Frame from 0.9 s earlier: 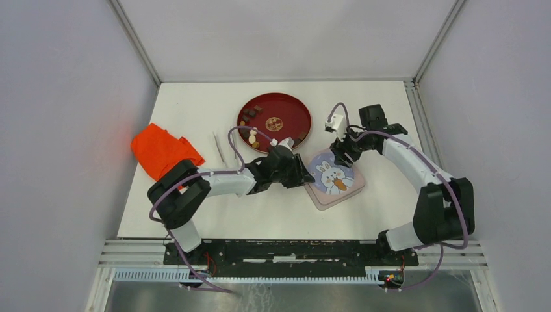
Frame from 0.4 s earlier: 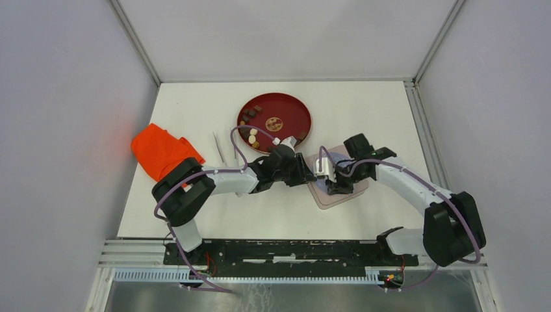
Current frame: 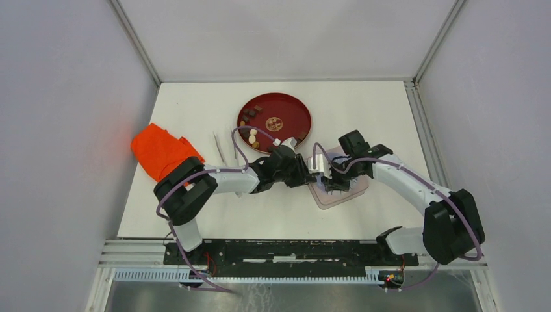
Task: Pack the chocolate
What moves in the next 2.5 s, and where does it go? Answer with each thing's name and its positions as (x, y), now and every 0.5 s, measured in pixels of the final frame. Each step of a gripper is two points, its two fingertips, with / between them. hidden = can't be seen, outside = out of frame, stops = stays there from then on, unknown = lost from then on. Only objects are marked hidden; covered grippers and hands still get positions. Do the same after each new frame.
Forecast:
robot's left gripper: (309, 182)/(314, 181) (309, 182)/(313, 181) (309, 181)/(312, 180) (294, 166)/(306, 166) (244, 113)/(262, 126) (244, 122)/(263, 133)
robot's right gripper: (325, 189)/(325, 186) (331, 160)/(332, 157) (344, 156)/(346, 153) (351, 123)/(359, 109) (373, 97)/(405, 76) (375, 89)/(409, 71)

